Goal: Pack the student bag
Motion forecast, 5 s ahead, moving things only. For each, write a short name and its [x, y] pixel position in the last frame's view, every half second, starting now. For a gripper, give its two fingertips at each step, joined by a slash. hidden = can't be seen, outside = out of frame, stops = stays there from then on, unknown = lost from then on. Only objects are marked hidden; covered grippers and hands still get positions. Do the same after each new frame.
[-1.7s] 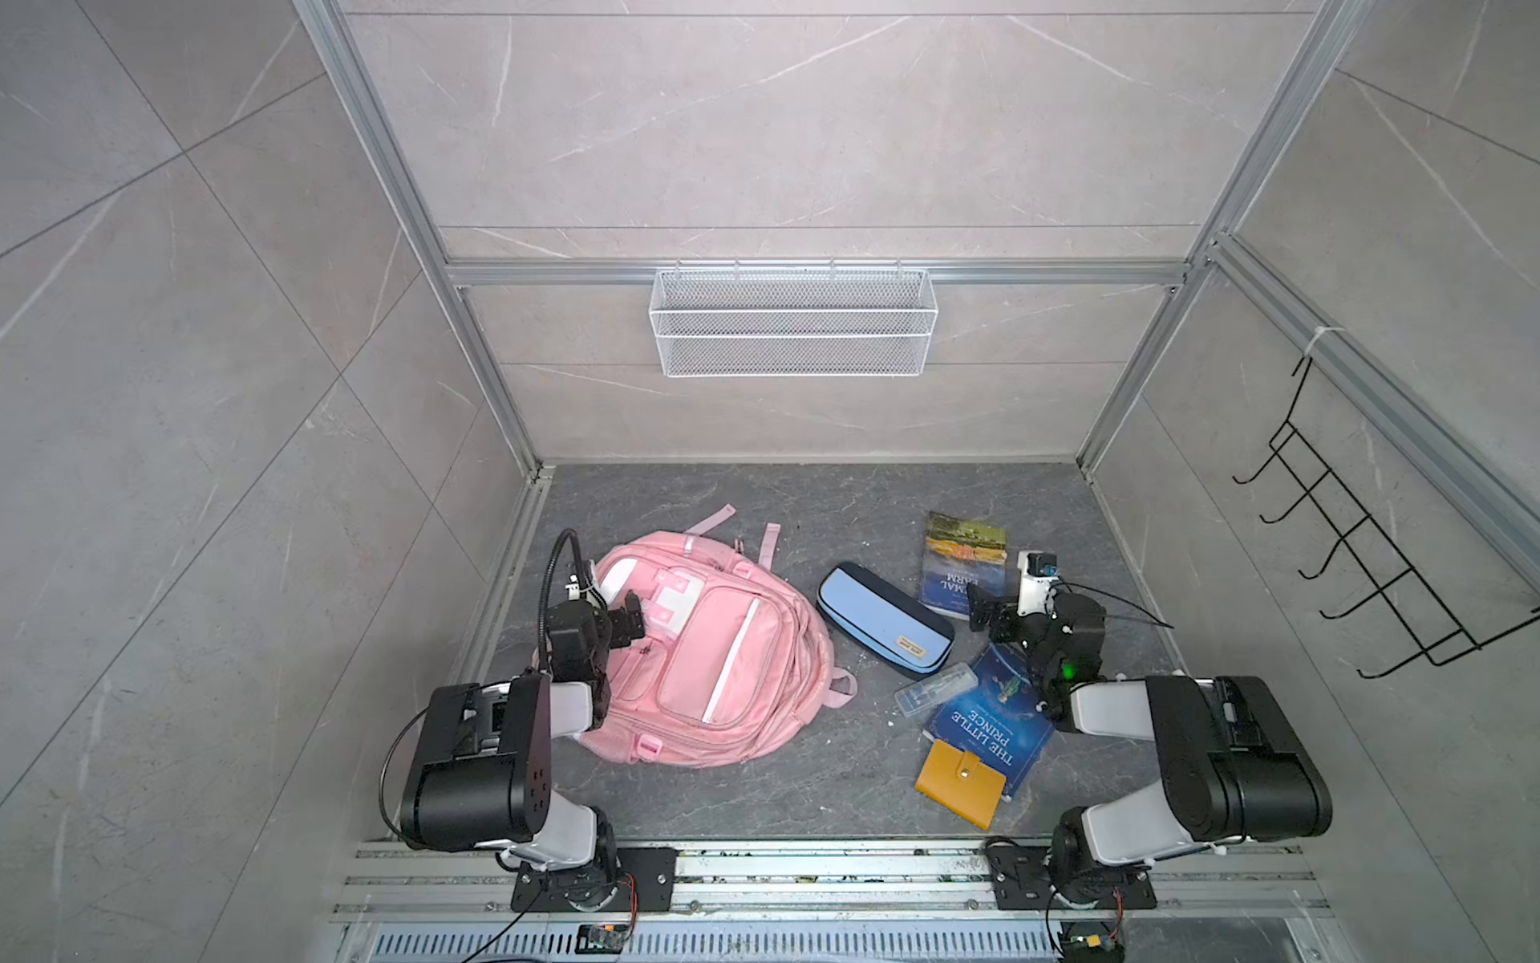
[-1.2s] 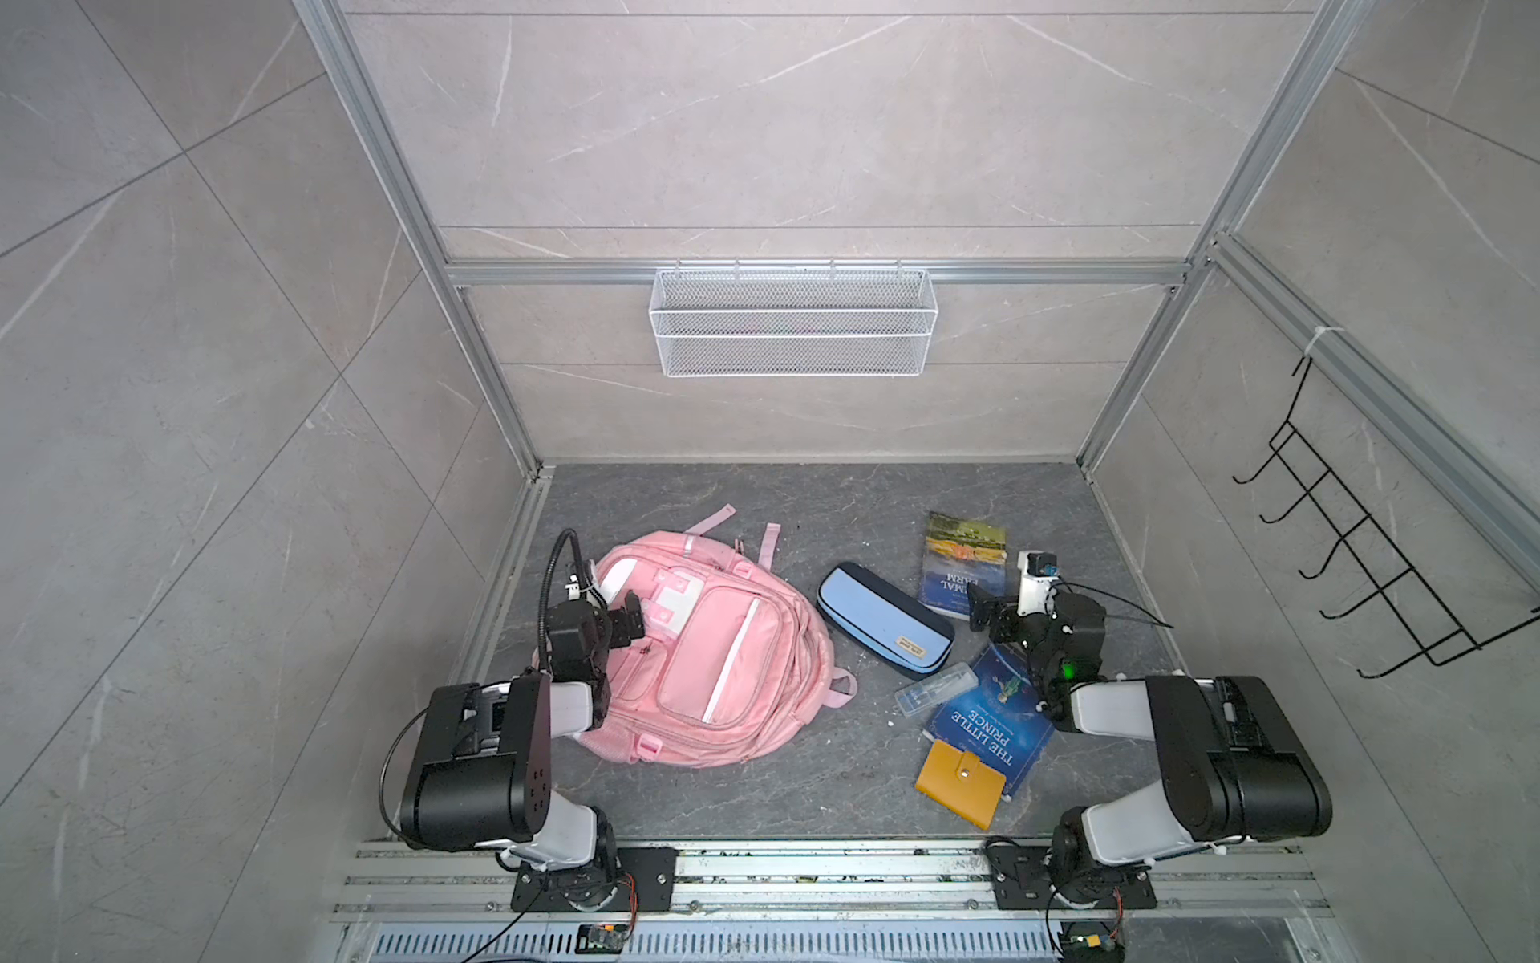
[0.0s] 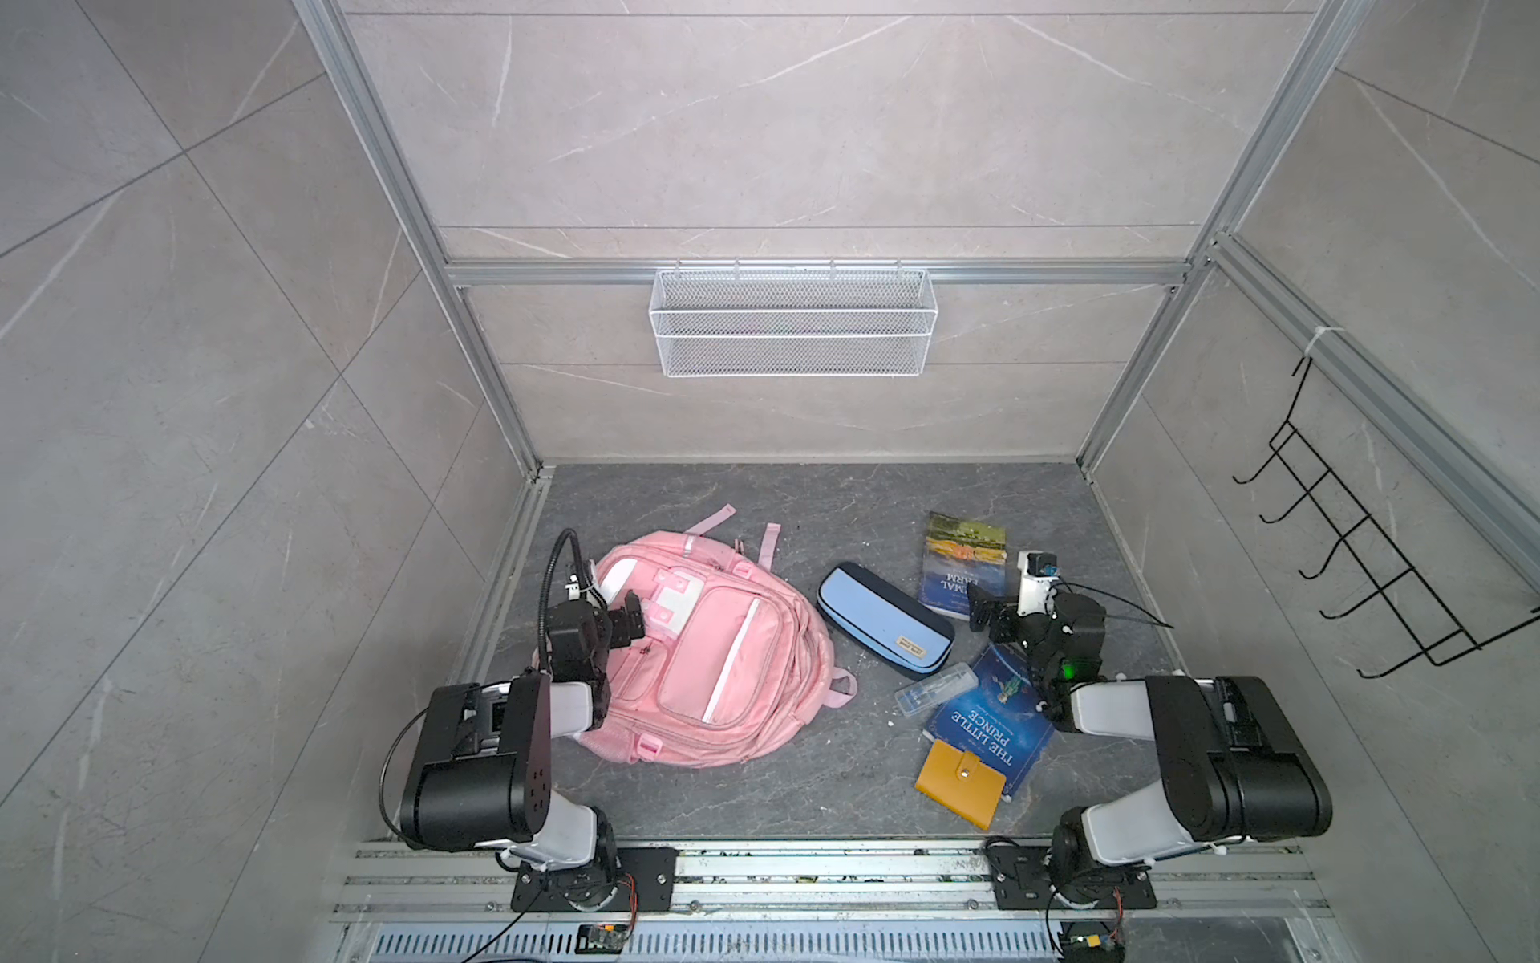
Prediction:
pink backpack: [693, 650] [693, 650] [693, 650] [693, 650] [688, 650] [681, 649] [674, 648] [667, 662] [661, 670] [692, 638] [741, 616]
left gripper: [635, 595]/[642, 633] [658, 575]/[668, 613] [699, 572]/[708, 607] [816, 638]/[808, 655] [808, 636]/[799, 650] [789, 634]/[780, 650] [770, 633]/[760, 650] [749, 651]/[742, 666] [738, 662]/[731, 678] [742, 640]/[735, 655] [757, 626]/[750, 640]
right gripper: [972, 585]/[970, 626] [960, 562]/[956, 599] [943, 546]/[939, 579] [907, 554]/[905, 583] [888, 556]/[885, 583] [857, 567]/[854, 593] [825, 578]/[823, 604] [781, 569]/[780, 586] [765, 588]/[770, 599] [796, 578]/[801, 588] [837, 605]/[842, 614]

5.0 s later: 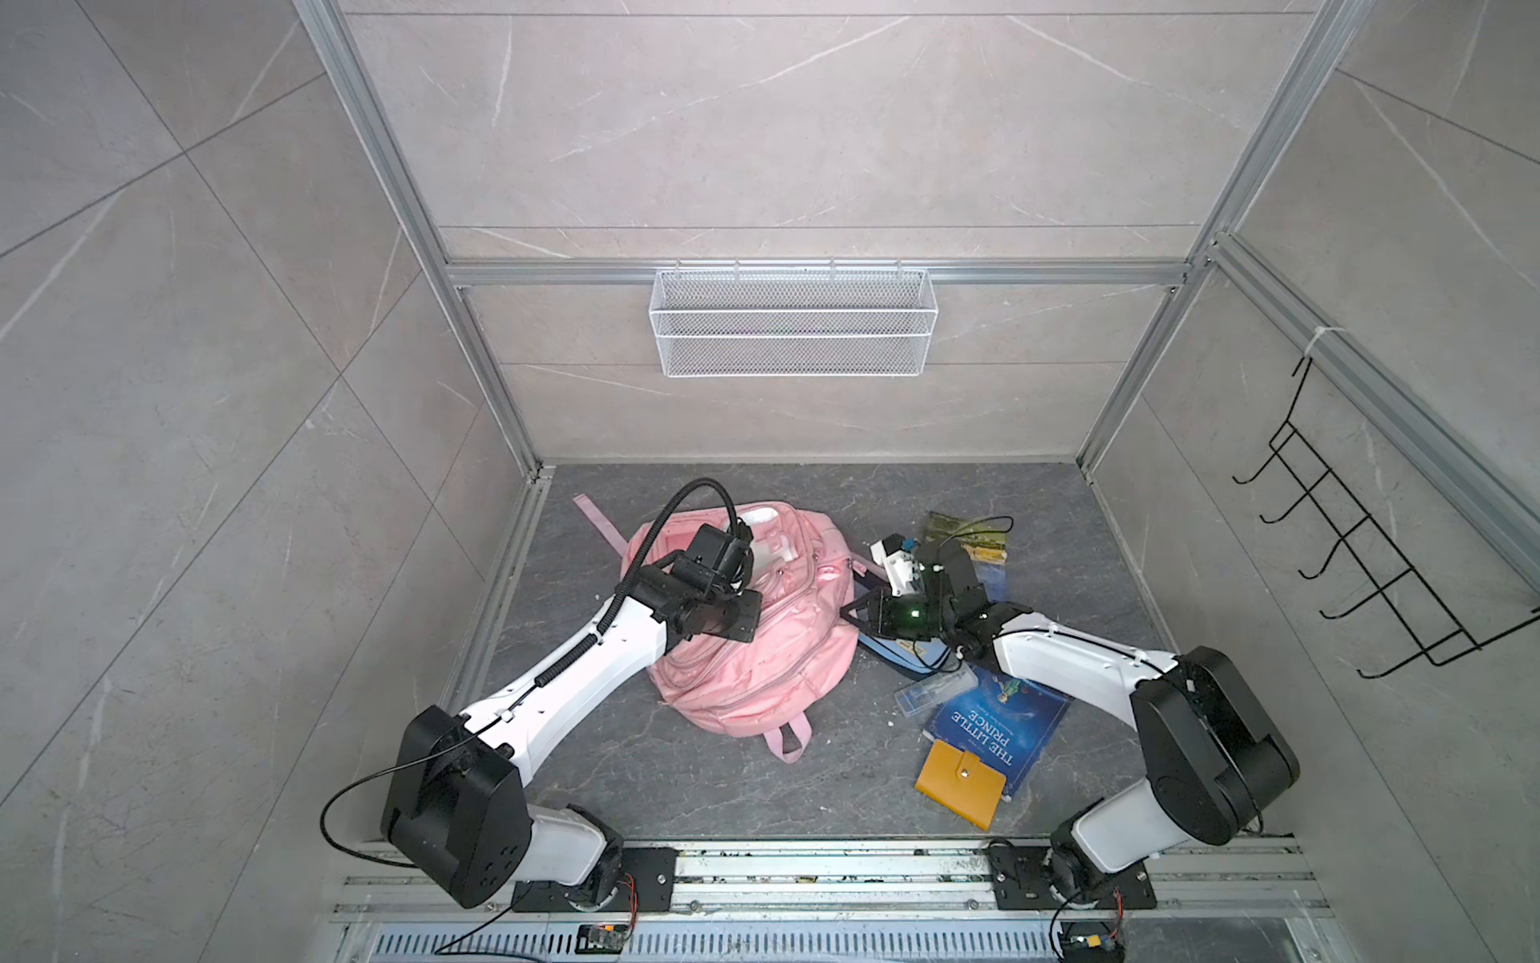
pink backpack: [744, 616] [740, 619] [735, 622] [727, 630] [721, 641] stops
left gripper: [758, 626]/[751, 640] [808, 631]/[801, 645] [817, 631]/[810, 645] [773, 629]/[766, 643] [747, 632]/[739, 644] [748, 635]/[740, 647] [750, 637]/[741, 649] [781, 651]/[771, 665] [821, 674]/[808, 690] [815, 682]/[802, 694] [789, 658]/[780, 671]

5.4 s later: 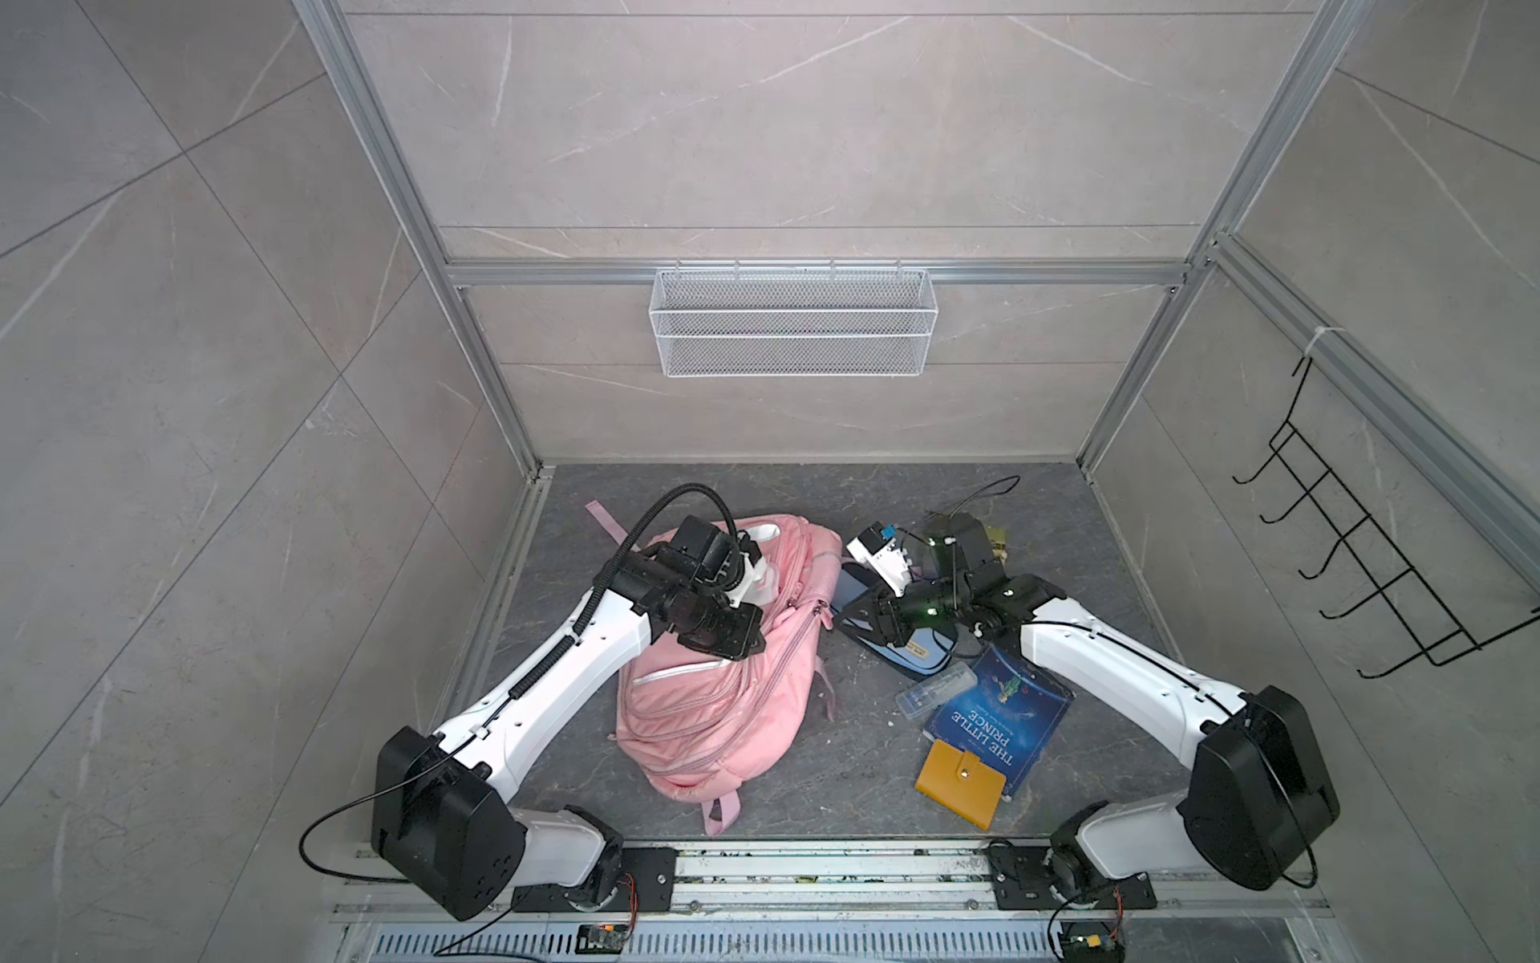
left gripper: [763, 643]/[753, 655] [768, 634]/[760, 645] [770, 631]/[763, 640] [770, 631]/[763, 640] [771, 630]/[763, 640] [772, 629]/[765, 638] [773, 627]/[766, 638] [775, 625]/[768, 637] [775, 617]/[768, 629] stops

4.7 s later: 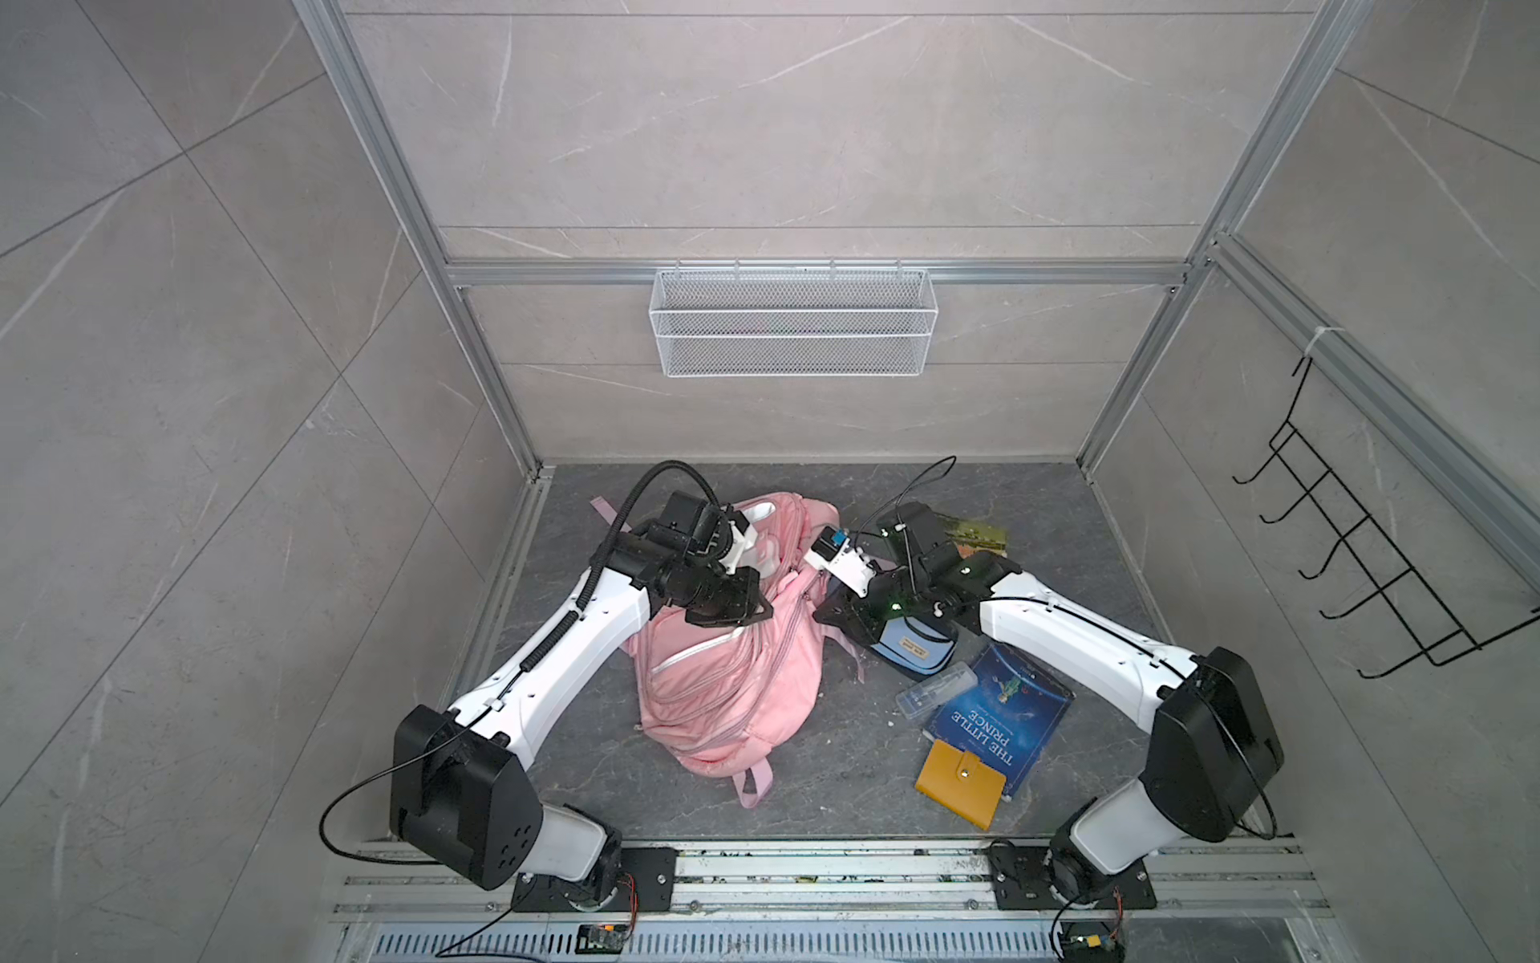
pink backpack: [731, 633] [733, 632] [734, 631] [717, 609] [712, 622] [719, 612] [723, 603] [711, 604] [692, 603] [704, 584] [713, 578]
left gripper: [772, 609]/[765, 621] [776, 605]/[768, 618] [780, 602]/[770, 614] [767, 561]/[756, 575] [758, 554]/[749, 568] [779, 603]/[767, 622] [781, 628]/[769, 648] [750, 599]/[741, 616] [731, 564]/[719, 581] [718, 530]/[707, 549] [713, 516]/[704, 537]
right gripper: [813, 612]/[821, 621] [813, 619]/[821, 628] [813, 626]/[821, 636] [807, 672]/[814, 682] [824, 674]/[831, 684] [841, 653]/[848, 663] [848, 643]/[855, 652] [821, 663]/[829, 672] [780, 678]/[788, 686] [757, 672]/[764, 681] [758, 659]/[766, 670]

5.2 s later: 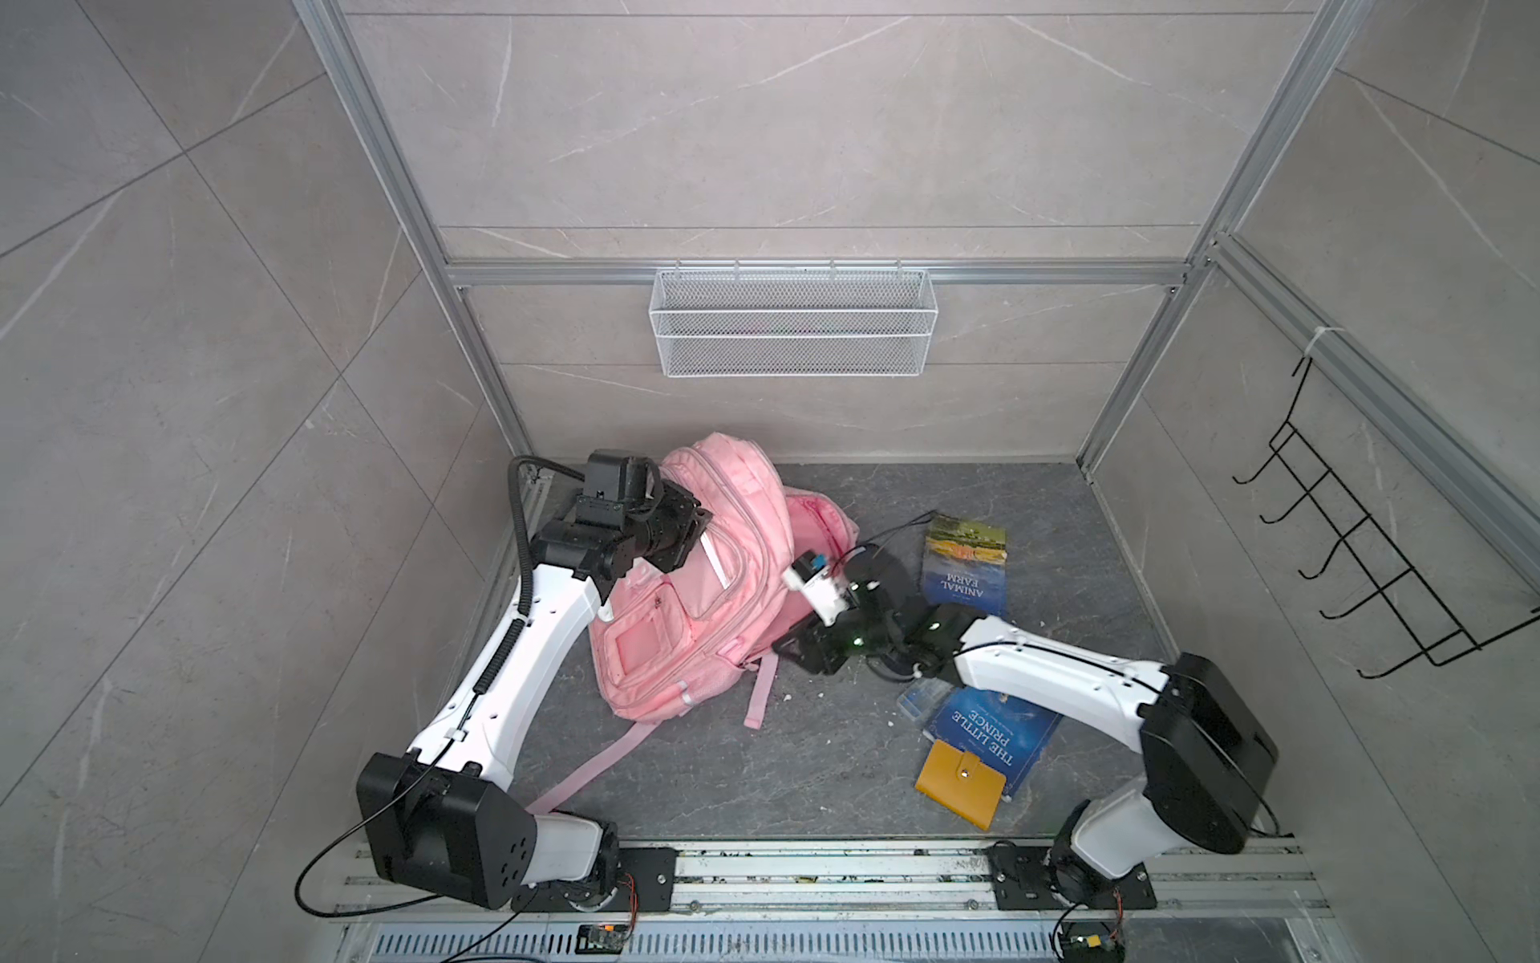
pink backpack: [710, 580] [685, 613] [659, 645] [653, 643] stops
light blue pencil case: [890, 604] [889, 605] [888, 607] [885, 608] [881, 609] [875, 605] [867, 600] [859, 595] [849, 583] stops
blue Little Prince book: [999, 713] [999, 713] [999, 713] [997, 713] [996, 713] [987, 709] [975, 705] [962, 701] [956, 695] [949, 690] [946, 683]
small clear plastic case: [931, 689] [931, 689] [931, 689] [930, 689] [929, 689] [921, 690] [912, 692] [902, 693] [862, 669] [850, 659] [849, 657]
left gripper: [710, 515]/[700, 534] [727, 536]/[719, 557] [744, 556]/[739, 580] [859, 622]/[850, 641] [975, 687]/[962, 703] [994, 696]/[981, 710] [989, 690]/[976, 704] [984, 684]/[972, 698] [944, 676]/[936, 692] [932, 672]/[925, 689] [918, 666]/[911, 681]
right gripper: [772, 645]/[782, 657] [885, 621]/[902, 648] [999, 597]/[1023, 638] [1019, 632]/[1043, 687] [1040, 667]/[1064, 736] [1034, 672]/[1054, 737] [1021, 669]/[1036, 726] [1008, 667]/[1018, 715] [1002, 667]/[1012, 715] [986, 663]/[1001, 711] [982, 654]/[993, 701]

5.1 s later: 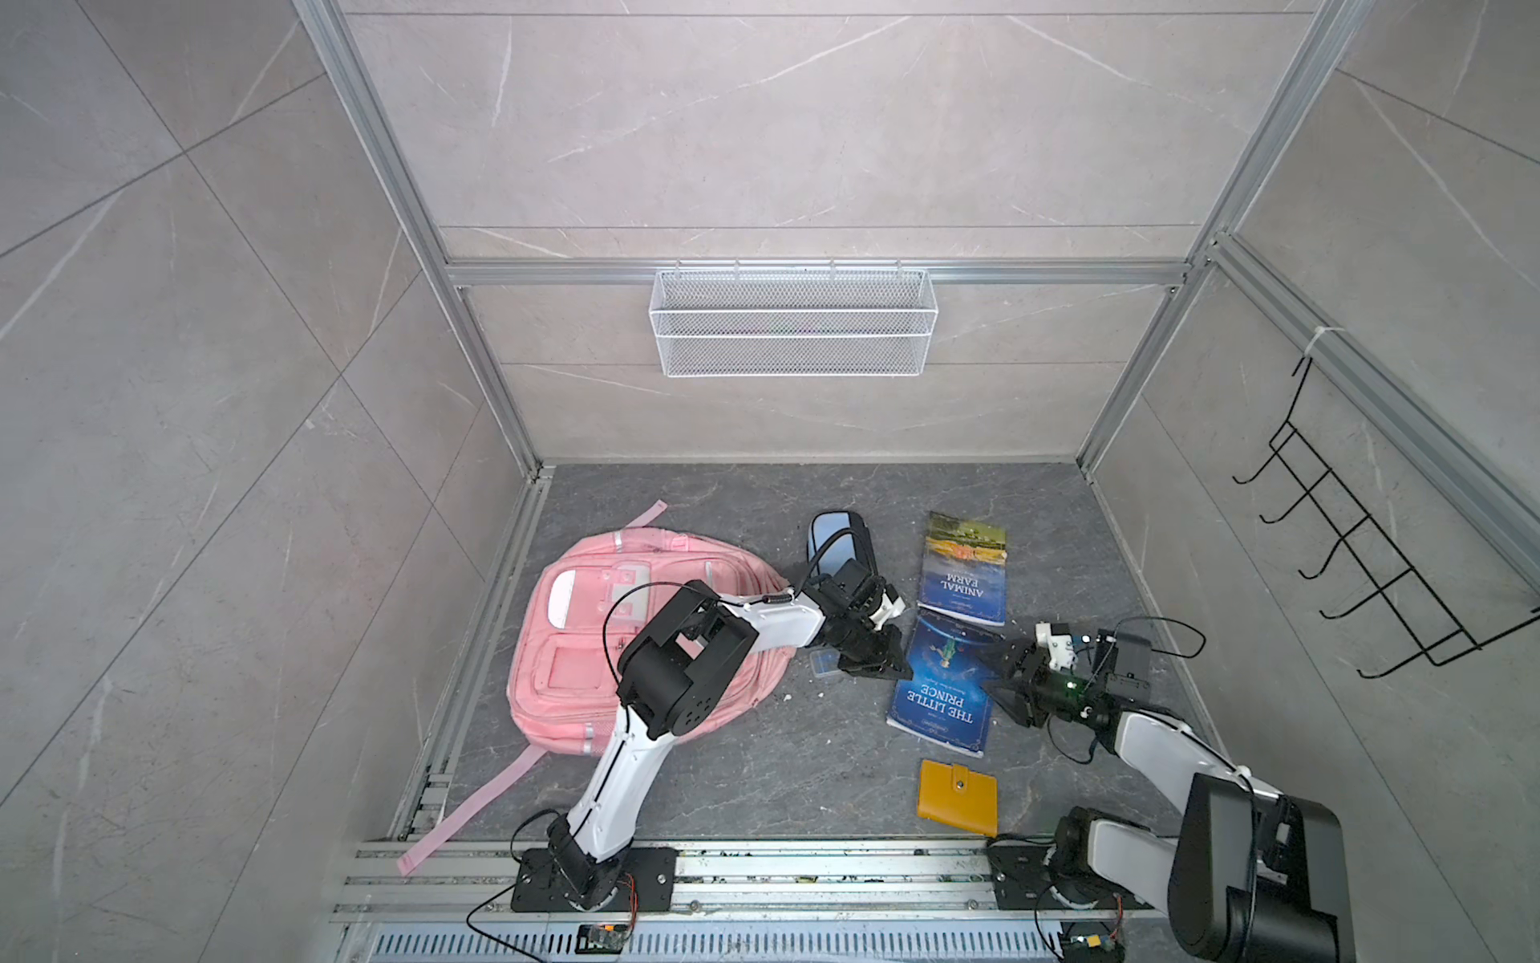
blue Little Prince book: [946, 681] [946, 681] [937, 667] [932, 655] [930, 637] [922, 597] [873, 607] [825, 617] [807, 604] [800, 564] [805, 548]
left gripper: [914, 664]/[907, 679] [914, 662]/[907, 677] [906, 651]/[897, 663] [900, 642]/[890, 651] [897, 622]/[887, 633] [888, 575]/[878, 590] [849, 563]/[840, 577] [809, 551]/[802, 564] [788, 541]/[780, 552] [767, 511]/[758, 521] [763, 500]/[753, 511]
right gripper: [982, 652]/[991, 698] [994, 636]/[1013, 686] [985, 663]/[1006, 710] [965, 655]/[981, 699] [954, 637]/[973, 671] [950, 597]/[962, 609] [903, 594]/[913, 605] [856, 590]/[864, 600] [842, 582]/[849, 592] [852, 569]/[861, 580] [846, 556]/[856, 568]

